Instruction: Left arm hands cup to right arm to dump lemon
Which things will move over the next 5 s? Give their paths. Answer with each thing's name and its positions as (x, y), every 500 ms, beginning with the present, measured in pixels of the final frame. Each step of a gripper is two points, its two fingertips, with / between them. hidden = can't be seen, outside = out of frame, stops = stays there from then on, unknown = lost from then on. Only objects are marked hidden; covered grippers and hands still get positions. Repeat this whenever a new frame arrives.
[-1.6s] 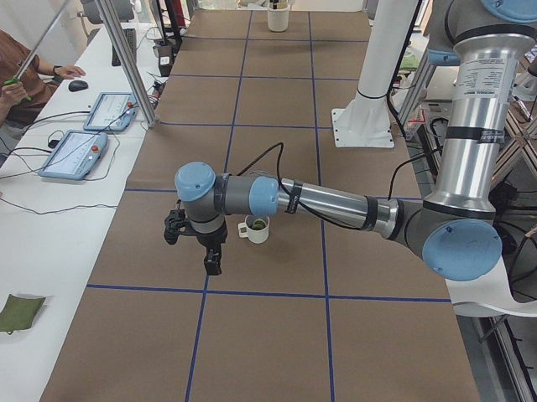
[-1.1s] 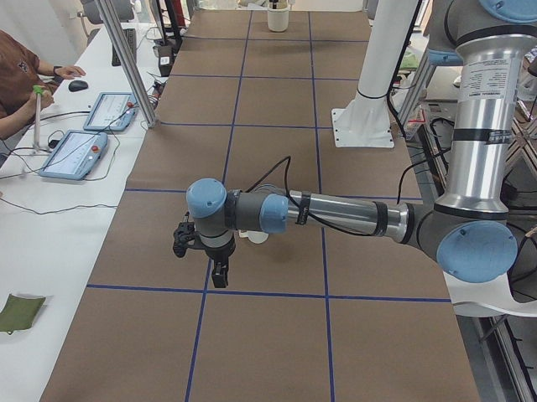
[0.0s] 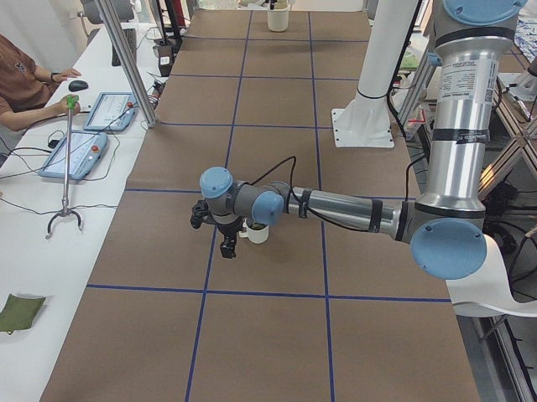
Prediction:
white mug: (256, 229) (256, 229) (256, 229) (248, 210) (237, 185) (235, 155) (234, 127) (233, 99) (229, 92) (226, 86) (226, 80)
robot's left gripper: (233, 256)/(240, 232) (239, 246)/(246, 223) (248, 243)/(253, 228) (251, 228)/(251, 228) (241, 192)/(241, 191) (239, 142)/(239, 141) (237, 113)/(237, 112) (237, 98)/(236, 98) (232, 90)/(232, 90) (229, 86)/(229, 86) (231, 77)/(230, 77)
robot's right gripper: (272, 11)/(267, 5) (272, 13)/(268, 7) (273, 14)/(268, 9) (272, 14)/(267, 9) (271, 14)/(265, 9) (262, 20)/(256, 16) (246, 24)/(240, 19) (240, 38)/(234, 31) (244, 54)/(240, 45) (257, 69)/(252, 59) (266, 78)/(262, 67)

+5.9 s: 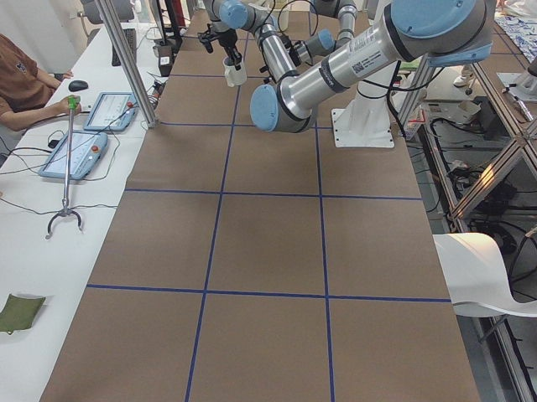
white mug: (235, 72) (240, 73) (244, 72) (248, 72) (251, 72) (255, 71) (256, 71) (257, 69) (257, 63) (257, 57) (258, 54)
robot's left gripper: (239, 70)/(239, 70) (244, 72)/(244, 71) (249, 70)/(249, 70) (253, 70)/(252, 70) (257, 71)/(257, 70) (260, 71)/(259, 70) (261, 69)/(261, 69) (262, 69)/(262, 69) (260, 63)/(253, 55) (250, 56)/(240, 43) (243, 61)/(233, 48)
robot's right gripper: (264, 82)/(260, 72) (262, 82)/(259, 71) (260, 81)/(257, 69) (259, 80)/(256, 68) (258, 79)/(256, 68) (258, 80)/(255, 69) (258, 81)/(255, 69) (257, 81)/(255, 70) (257, 80)/(255, 70) (257, 72)/(255, 64) (257, 50)/(256, 44)

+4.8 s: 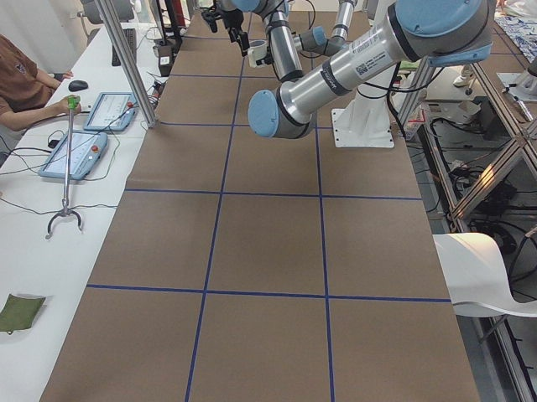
robot's left gripper: (245, 57)/(234, 44) (244, 62)/(234, 48) (245, 73)/(236, 59) (249, 82)/(241, 69) (251, 81)/(242, 67) (251, 80)/(242, 67) (251, 80)/(242, 66) (251, 79)/(242, 65) (251, 78)/(242, 64) (249, 75)/(241, 61) (249, 71)/(240, 57)
robot's right gripper: (256, 62)/(255, 56) (258, 35)/(258, 30) (266, 24)/(266, 21) (275, 13)/(275, 14) (281, 4)/(282, 7) (281, 1)/(282, 9) outside/(280, 10) outside/(277, 10) outside/(276, 8) outside/(277, 6) outside/(278, 4)

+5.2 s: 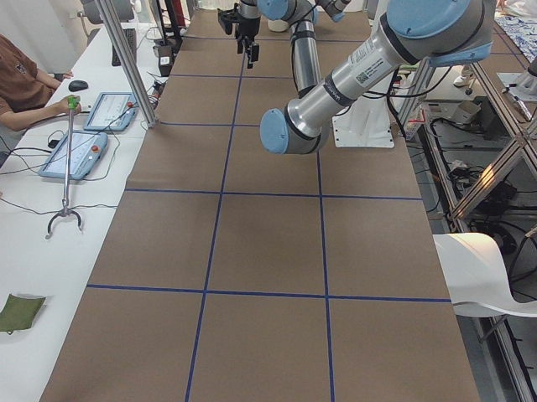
white mug: hidden hidden hidden hidden hidden (241, 39) (241, 52) (242, 76) (247, 82) (252, 84) (253, 83)
robot's left gripper: (249, 69)/(240, 55) (249, 68)/(240, 55) (250, 65)/(241, 51) (252, 65)/(244, 51) (254, 63)/(246, 49) (254, 64)/(246, 50) (260, 66)/(252, 52) (266, 67)/(259, 55) (260, 70)/(256, 61) (257, 75)/(254, 65) (256, 80)/(252, 70)
robot's right gripper: outside/(278, 3) outside/(277, 1) outside/(274, 3) outside/(269, 11) (256, 10)/(259, 22) (244, 33)/(245, 37) (234, 64)/(235, 63) (239, 86)/(241, 80) (245, 94)/(246, 85) (249, 94)/(250, 85) (250, 93)/(251, 83)

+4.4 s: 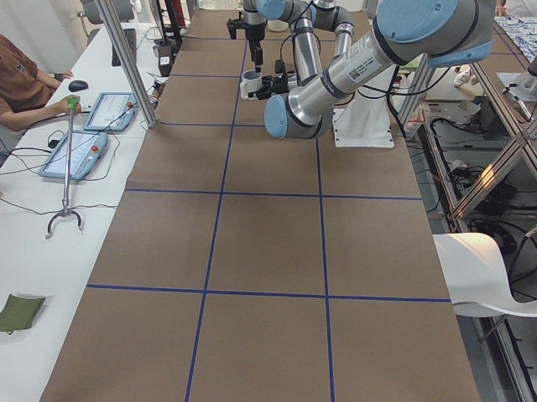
white mug: (251, 85) (253, 83) (253, 82) (253, 81) (253, 80) (252, 78) (251, 74) (244, 70) (245, 95) (249, 137) (254, 179)
robot's left gripper: (258, 73)/(254, 63) (255, 80)/(252, 69) (257, 83)/(253, 75) (257, 83)/(254, 78) (256, 82)/(255, 79) (256, 79)/(256, 79) (253, 73)/(253, 72) (246, 62)/(246, 62) (246, 96)/(246, 95) (248, 142)/(248, 141) (253, 182)/(253, 181)
robot's right gripper: (248, 95)/(250, 85) (250, 93)/(251, 84) (250, 91)/(251, 82) (250, 89)/(251, 80) (250, 89)/(251, 80) (250, 90)/(252, 81) (253, 95)/(254, 83) (254, 101)/(255, 90) (241, 91)/(241, 81) (237, 63)/(236, 55) (242, 33)/(238, 26)

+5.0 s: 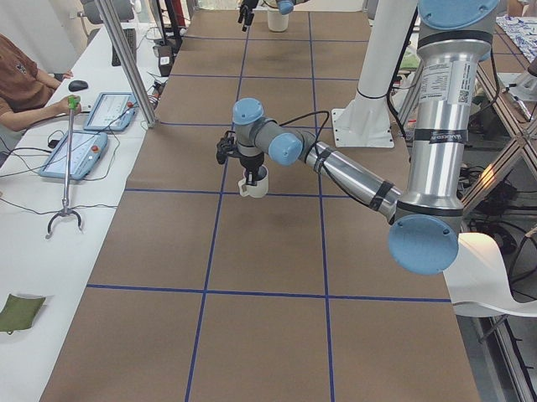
white mug: (254, 183) (255, 207) (256, 219) (258, 224) (260, 229) stops
robot's left gripper: (253, 184)/(254, 183) (254, 214)/(254, 213) (255, 225)/(255, 224) (255, 229)/(255, 224) (242, 232)/(244, 209) (229, 255)/(234, 228) (232, 278)/(235, 249) (234, 279)/(236, 250) (240, 282)/(242, 252) stops
robot's right gripper: (243, 32)/(239, 25) (254, 24)/(250, 18) (255, 22)/(251, 17) (255, 22)/(251, 16) (255, 18)/(253, 12) (266, 15)/(263, 8) (274, 15)/(270, 9) (272, 13)/(269, 7) stops

